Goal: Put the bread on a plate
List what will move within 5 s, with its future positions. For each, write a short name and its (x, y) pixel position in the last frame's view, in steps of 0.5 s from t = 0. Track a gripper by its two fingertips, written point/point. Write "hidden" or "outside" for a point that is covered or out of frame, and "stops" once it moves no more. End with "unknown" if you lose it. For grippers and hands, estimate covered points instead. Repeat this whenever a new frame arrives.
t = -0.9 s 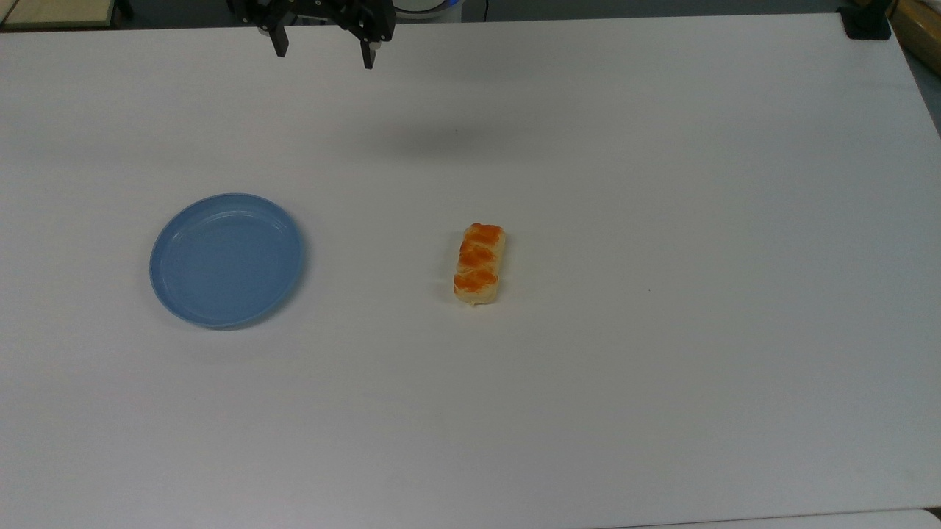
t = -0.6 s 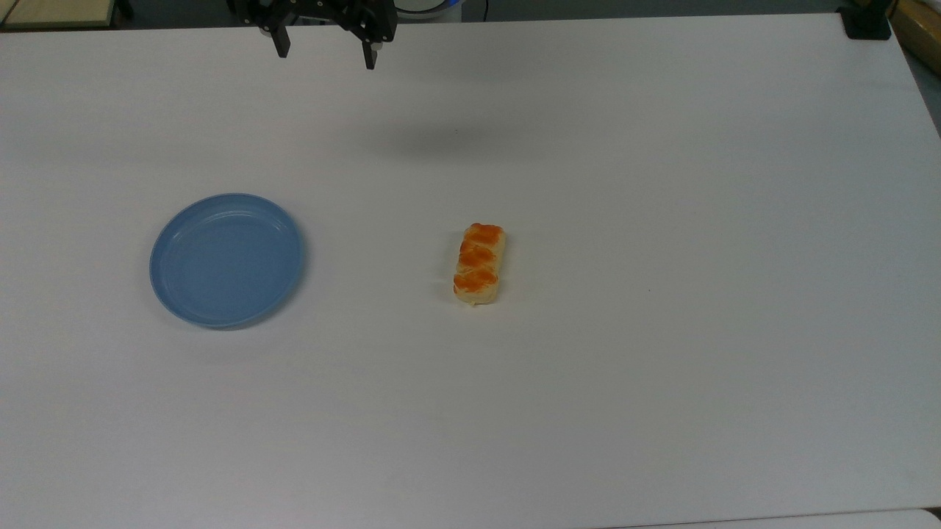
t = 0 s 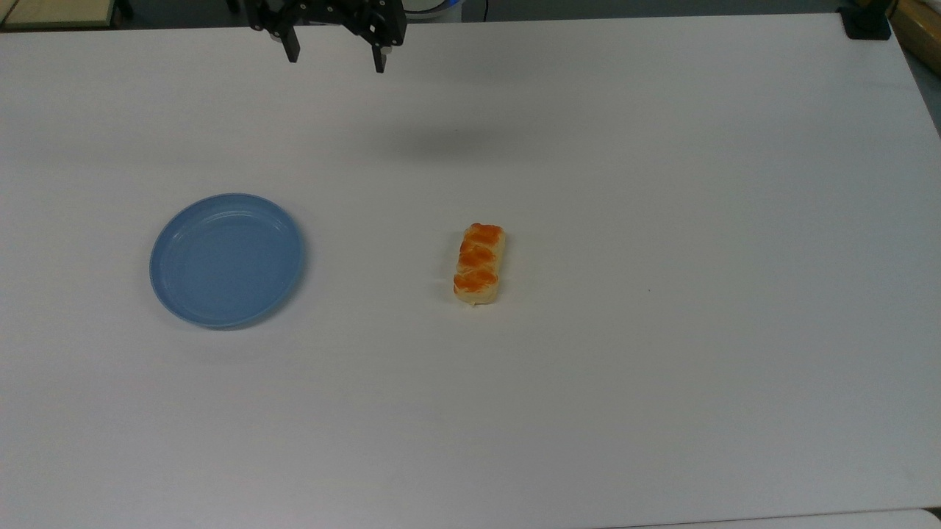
golden bread roll: (479, 264) (479, 264) (479, 264) (479, 264) (479, 264) (479, 264) (476, 268) (359, 264) (257, 258) (240, 266) (234, 269)
gripper: (297, 58)/(376, 67) (345, 83)/(422, 86) (411, 143)/(486, 146) (438, 185)/(507, 195) (452, 232)/(515, 244) (458, 255)/(513, 269) (471, 266)/(496, 272) (359, 264)/(385, 272) (248, 253)/(275, 263) (226, 263)/(254, 273) (206, 253)/(268, 276)

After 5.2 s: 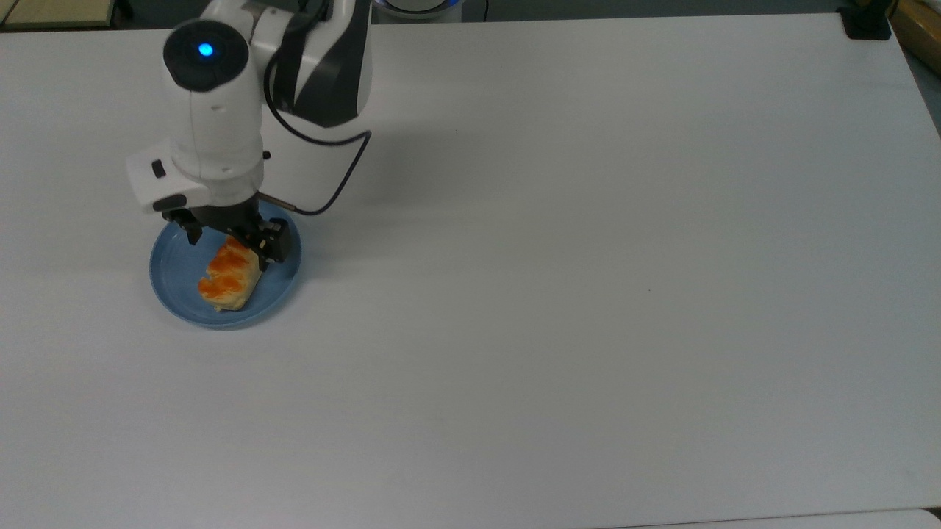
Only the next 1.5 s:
gripper: (200, 245)/(263, 269) (257, 147)/(329, 166) (365, 99)/(442, 111) (367, 94)/(445, 104)

